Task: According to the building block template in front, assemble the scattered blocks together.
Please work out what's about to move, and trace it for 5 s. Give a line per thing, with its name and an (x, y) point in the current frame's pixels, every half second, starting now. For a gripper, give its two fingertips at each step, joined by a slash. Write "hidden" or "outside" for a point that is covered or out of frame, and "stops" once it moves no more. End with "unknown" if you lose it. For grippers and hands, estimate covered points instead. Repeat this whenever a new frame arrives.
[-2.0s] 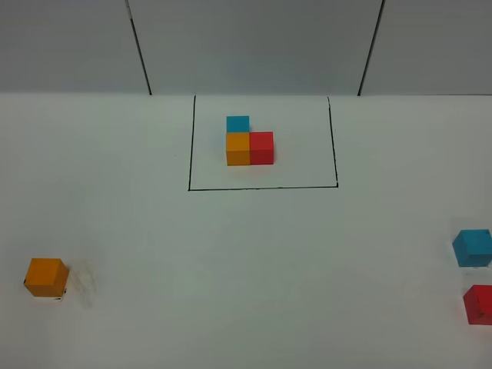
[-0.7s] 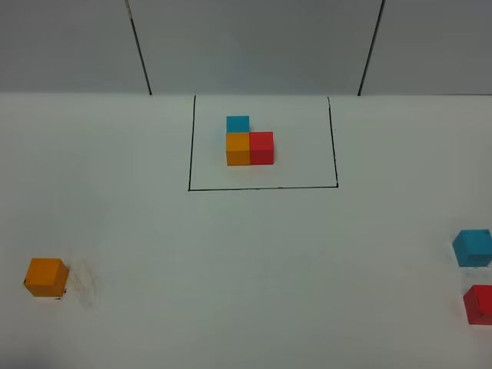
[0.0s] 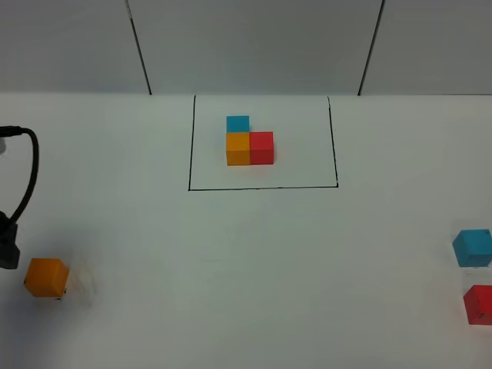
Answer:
orange block: (46, 278) (46, 278) (46, 278) (46, 278) (45, 277) (57, 266) (116, 252) (201, 248) (243, 263) (248, 282) (250, 286)
left gripper: (12, 267)/(0, 270) (31, 259)/(0, 263) (47, 264)/(0, 268) (58, 273)/(3, 277) (61, 279)/(11, 282) (70, 271)/(37, 264) (124, 261)/(105, 243) (204, 262)/(198, 238) (243, 278)/(243, 252) (247, 296)/(248, 269) (249, 300)/(250, 273)

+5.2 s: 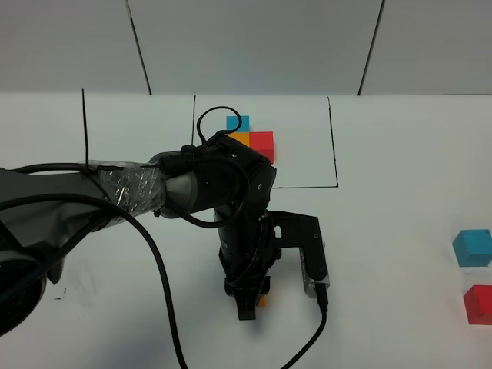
left gripper: (250, 302)/(251, 274) (250, 314)/(251, 263) (234, 220)/(226, 181) outside outside outside outside outside outside outside outside

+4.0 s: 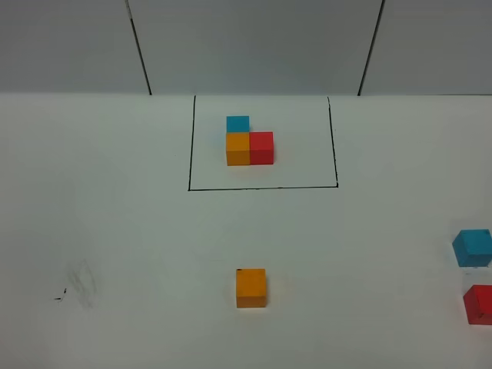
red block: (484, 304) (484, 304) (484, 304) (484, 304) (484, 304) (484, 304) (484, 304) (484, 304) (483, 304) (467, 298) (429, 279)
right gripper: outside outside outside outside outside outside (461, 299)/(490, 298) (455, 304)/(490, 303) (455, 308)/(490, 307) (454, 303)/(478, 298) (419, 287)/(440, 273)

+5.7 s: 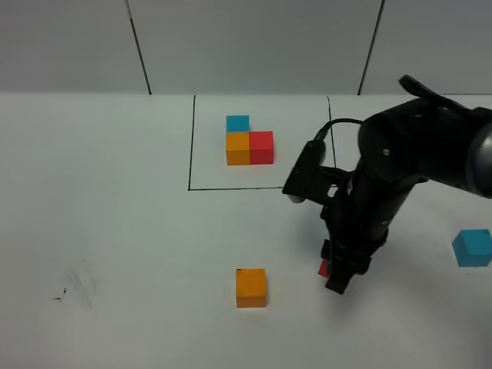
red block: (336, 263) (306, 275) (290, 273) (284, 276) (282, 283) (281, 285) stops
right gripper: (332, 277)/(342, 252) (306, 290)/(307, 263) (291, 288)/(292, 261) (286, 291)/(286, 264) (283, 297)/(283, 270) (282, 299)/(282, 272) (283, 302)/(283, 274) (281, 303)/(282, 272) (292, 299)/(299, 257) (348, 262)/(363, 227) (456, 197)/(474, 186)

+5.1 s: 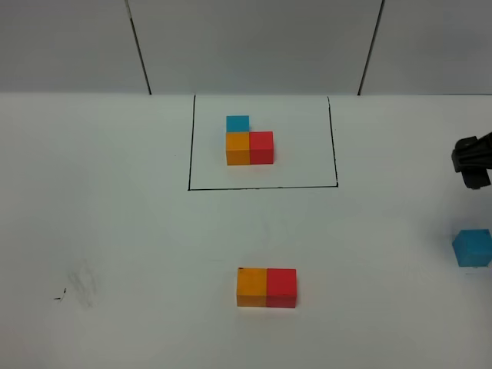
blue block: (474, 248) (474, 248) (474, 248) (474, 248) (474, 248) (476, 246) (422, 211) (341, 194) (296, 208) (270, 224) (265, 231)
right gripper: (473, 187)/(490, 180) (464, 210)/(490, 204) (455, 233)/(490, 229) (453, 246)/(490, 242) (456, 253)/(490, 249) (462, 249)/(490, 246) (407, 213)/(439, 210) (324, 194)/(359, 195) (278, 207)/(313, 209) (253, 226)/(287, 225) (248, 233)/(282, 232)

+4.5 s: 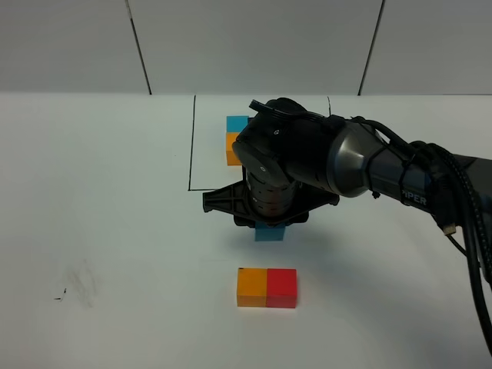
blue block: (270, 224) (265, 231) (260, 238) (256, 246) (255, 252) (253, 256) stops
right gripper: (253, 225)/(287, 224) (248, 233)/(282, 232) (243, 241)/(277, 240) (239, 249)/(273, 248) (238, 257)/(272, 256) (237, 260)/(270, 260) (236, 261)/(270, 261) (232, 260)/(272, 260) (223, 247)/(275, 244) (219, 208)/(271, 196) outside

